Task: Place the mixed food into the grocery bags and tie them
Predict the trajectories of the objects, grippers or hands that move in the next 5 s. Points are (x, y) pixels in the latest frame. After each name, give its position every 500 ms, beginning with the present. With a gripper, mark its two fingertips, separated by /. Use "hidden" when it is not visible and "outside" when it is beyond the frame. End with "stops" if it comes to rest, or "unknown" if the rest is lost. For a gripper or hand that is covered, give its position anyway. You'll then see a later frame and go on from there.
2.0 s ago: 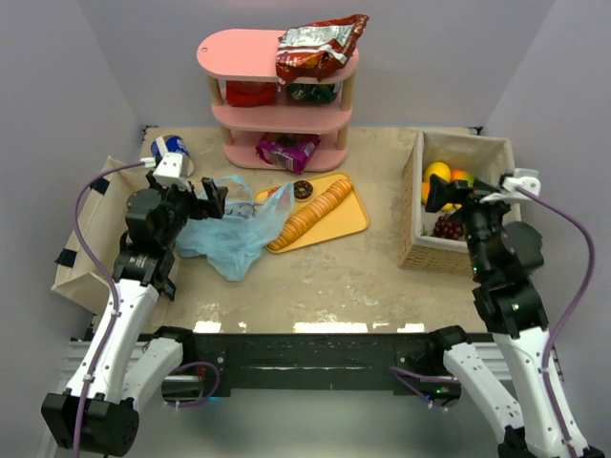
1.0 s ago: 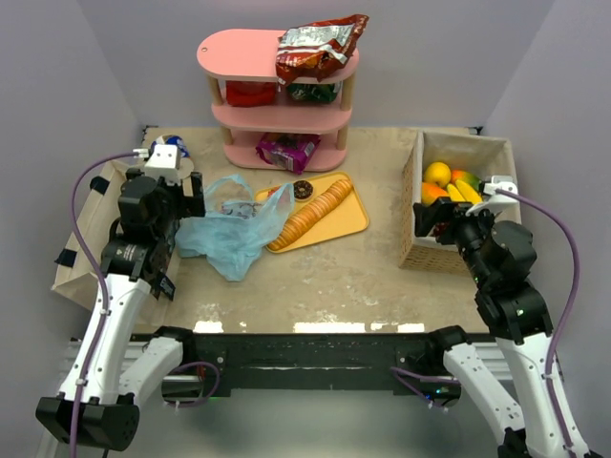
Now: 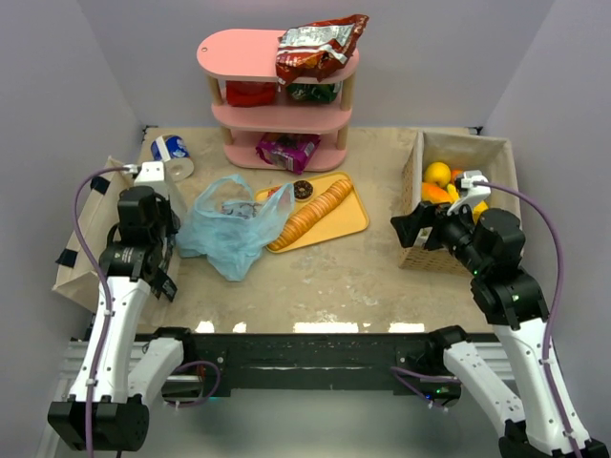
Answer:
beige canvas tote bag: (115, 243) (120, 199) (117, 200) (112, 196) (107, 192) (142, 224) (188, 246) (208, 244) (210, 240) (211, 239) (212, 233)
light blue plastic bag: (234, 228) (246, 209) (237, 202) (236, 199) (226, 193) (220, 191) stops
robot's left gripper: (160, 214)/(161, 214) (111, 171)/(111, 171) (110, 171)/(110, 171) (77, 147)/(77, 147) (91, 144)/(91, 144) (126, 171)/(126, 171) (179, 204)/(180, 204) (200, 189)/(229, 197) (139, 189)/(183, 185) (138, 229)/(179, 221) (171, 229)/(171, 229)
robot's right gripper: (393, 217)/(425, 212) (382, 223)/(411, 216) (347, 234)/(370, 227) (264, 231)/(287, 223) (215, 237)/(237, 224) (241, 250)/(266, 231) (260, 246)/(287, 229) (231, 270)/(262, 250) (223, 246)/(258, 229) (230, 242)/(256, 228) (231, 216)/(237, 213)

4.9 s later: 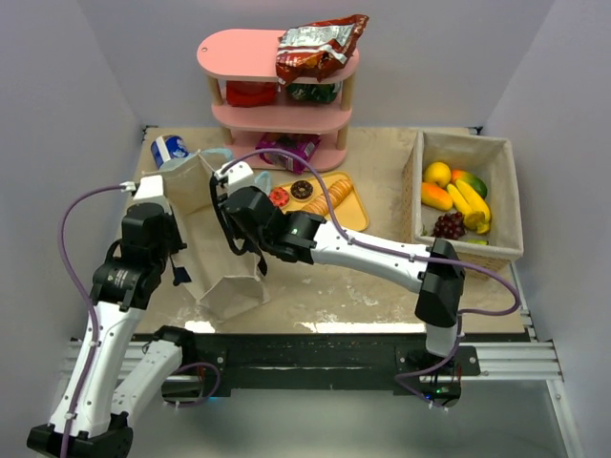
beige canvas tote bag: (210, 236) (224, 217) (257, 234) (291, 246) (327, 253) (343, 256) stops
light blue plastic bag: (218, 193) hidden (191, 196) (190, 194) (189, 190) (189, 189) (216, 201) (216, 201) (216, 201) (216, 201) (204, 198)
red and silver chip bag: (319, 49) (319, 49) (319, 49) (319, 49) (319, 49) (319, 49) (319, 49) (319, 49) (326, 51) (341, 42) (351, 130)
robot's left gripper: (171, 229)/(172, 228) (146, 219)/(146, 219) (218, 224)/(218, 224) (268, 222)/(268, 222) (314, 219)/(314, 219) (312, 195)/(324, 219) (249, 85)/(285, 110) (262, 48)/(290, 75) (284, 57)/(298, 73) (300, 60)/(300, 61) (291, 117)/(292, 118)
robot's right gripper: (229, 216)/(237, 212) (302, 187)/(303, 187) (340, 225)/(341, 225) (322, 264)/(322, 264) (362, 260)/(365, 260) (361, 252)/(394, 250) (350, 217)/(390, 210) (339, 206)/(378, 195) (338, 211)/(376, 199) (344, 211)/(383, 202) (404, 194)/(449, 199)

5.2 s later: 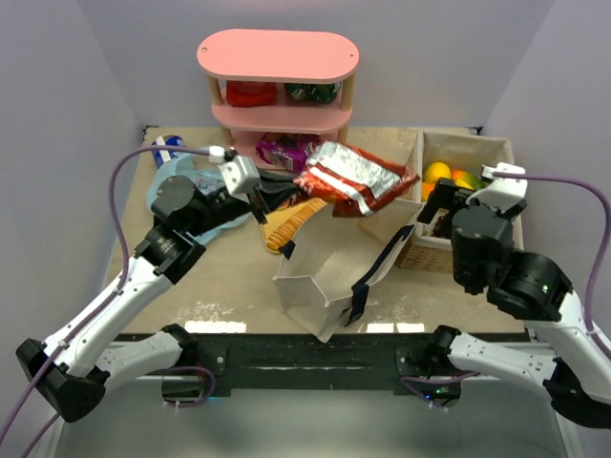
light blue plastic bag: (198, 196) (198, 191) (198, 192) (204, 197) (214, 201) (212, 201) (212, 201) (212, 201) (211, 201) (207, 201) (204, 199)
red and silver chip bag: (355, 178) (358, 234) (353, 260) (344, 275) stops
red candy bag: (251, 93) (251, 93) (251, 93) (251, 93) (251, 93) (251, 93) (250, 93) (249, 93) (245, 103) (244, 111) (274, 141)
robot's left gripper: (303, 180)/(304, 181) (310, 218)/(310, 219) (303, 198)/(318, 232) (211, 131)/(250, 142) (217, 120)/(236, 112) (229, 94)/(242, 85) (229, 95)/(243, 84) (236, 93)/(236, 93) (226, 114)/(226, 114) (228, 120)/(228, 120) (221, 116)/(221, 116)
robot's right gripper: (432, 190)/(478, 201) (420, 204)/(462, 214) (420, 204)/(462, 214) (414, 195)/(456, 204) (371, 190)/(412, 192) (364, 186)/(406, 186) (363, 183)/(405, 183) (362, 183)/(404, 182) (367, 181)/(410, 181) (366, 182)/(408, 182) (359, 185)/(401, 184)

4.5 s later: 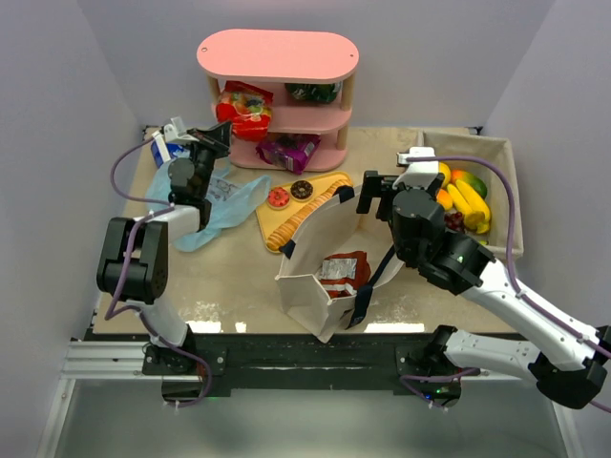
red and silver chip bag: (344, 275) (344, 275) (344, 275) (349, 276) (357, 277) stops
red candy bag: (244, 112) (276, 143) (308, 175) (338, 219) (352, 253) stops
purple grape candy bag: (287, 152) (287, 152) (287, 152) (287, 152) (287, 152) (287, 152) (287, 152) (287, 152) (288, 152) (288, 157) (285, 167)
chocolate donut: (302, 190) hidden hidden hidden (302, 190) (302, 190) (302, 190) (302, 190) (302, 190) (300, 194) (297, 203)
red frosted donut: (278, 198) hidden hidden hidden (278, 198) (278, 198) (278, 198) (278, 198) (278, 198) (275, 200) (268, 206)
robot's left gripper: (228, 120)/(228, 120) (220, 115)/(220, 115) (255, 133)/(255, 133) (338, 206)/(338, 206) (306, 166)/(330, 200) (228, 155)/(254, 154) (247, 154)/(261, 148) (252, 148)/(265, 141) (260, 145)/(268, 140) (265, 152)/(265, 152) (264, 159)/(264, 159)
robot's right gripper: (366, 182)/(408, 182) (359, 185)/(401, 184) (369, 187)/(411, 187) (397, 191)/(440, 196) (395, 198)/(437, 202) (388, 199)/(430, 202) (374, 193)/(416, 194) (361, 189)/(403, 188) (360, 187)/(401, 186) (360, 186)/(402, 185) (370, 184)/(413, 184)

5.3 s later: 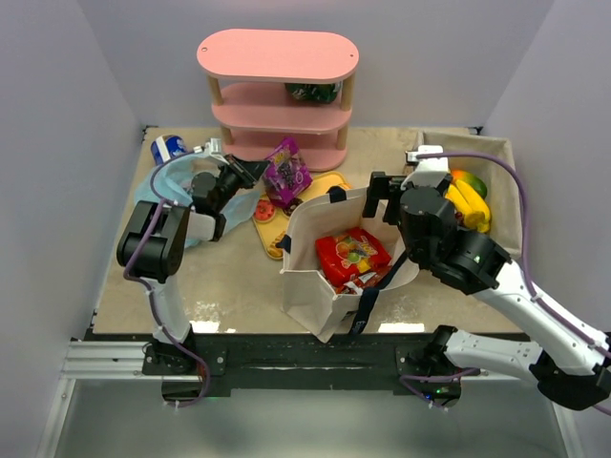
beige canvas tote bag: (347, 260) (347, 260) (347, 260) (351, 264) (351, 265) (350, 264) (350, 264) (347, 263) (346, 263) (342, 256) (317, 239)
red and silver chip bag: (359, 276) (359, 276) (359, 276) (364, 276) (363, 274) (363, 274) (363, 275) (361, 274) (361, 274) (354, 277) (328, 273)
red candy bag: (351, 255) (351, 255) (351, 255) (355, 259) (355, 258) (354, 258) (353, 257) (355, 253) (355, 252) (358, 247) (336, 233)
purple grape candy bag: (285, 172) (293, 167) (309, 143) (338, 228) (346, 237) (349, 231) (348, 212) (330, 238) (323, 250) (326, 257) (308, 253)
robot's left gripper: (269, 160)/(269, 160) (277, 153)/(277, 153) (291, 141)/(291, 141) (322, 218)/(322, 218) (326, 206)/(326, 206) (330, 198)/(330, 198) (338, 181)/(338, 181) (329, 212)/(336, 232) (280, 187)/(308, 211) (296, 224)/(297, 225) (304, 213)/(304, 213)
robot's right gripper: (370, 187)/(413, 187) (378, 189)/(420, 190) (378, 195)/(420, 195) (387, 200)/(428, 202) (391, 201)/(432, 204) (387, 203)/(427, 205) (387, 203)/(428, 205) (382, 204)/(423, 206) (389, 230)/(430, 229) (400, 258)/(404, 258) (395, 227)/(395, 227)

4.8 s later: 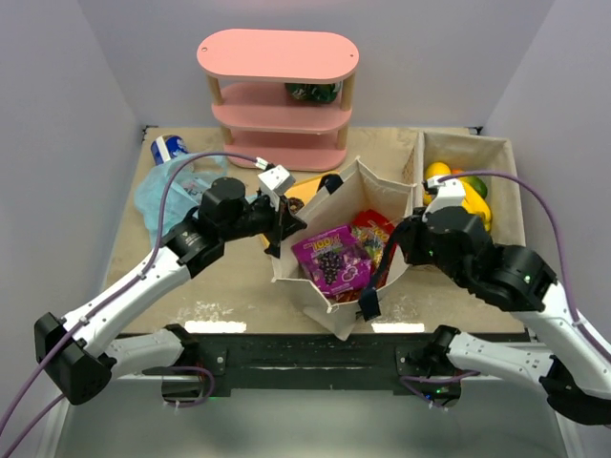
beige canvas tote bag: (342, 247) (262, 222) (173, 228) (109, 262) (102, 259) (107, 256) stops
light blue plastic bag: (187, 200) hidden hidden (195, 194) (196, 194) (198, 195) (200, 198) (202, 199) (202, 199) (211, 199) (248, 209)
red and silver chip bag: (353, 278) (271, 263) (216, 253) hidden hidden hidden hidden hidden hidden hidden hidden
red candy bag: (364, 239) (276, 221) (216, 210) hidden hidden hidden hidden (131, 248) hidden (131, 248) hidden
purple grape candy bag: (332, 260) (256, 239) (204, 225) (94, 284) (95, 279) hidden hidden (97, 279) stops
robot's left gripper: (306, 223)/(306, 223) (261, 188)/(261, 188) (137, 189)/(137, 189) (94, 220)/(95, 220) (62, 214)/(107, 195) (114, 171)/(163, 165) (226, 161)/(261, 173) (221, 185)/(251, 194) (240, 204)/(249, 208) (220, 147)/(220, 147) (240, 163)/(240, 163)
robot's right gripper: (399, 235)/(399, 235) (335, 205)/(335, 205) (175, 227)/(176, 227) (131, 258)/(132, 257) (125, 260)/(134, 247) (157, 244)/(176, 216) (278, 211)/(306, 197) (330, 200)/(360, 186) (338, 202)/(370, 190) (332, 204)/(365, 193) (332, 202)/(365, 194)

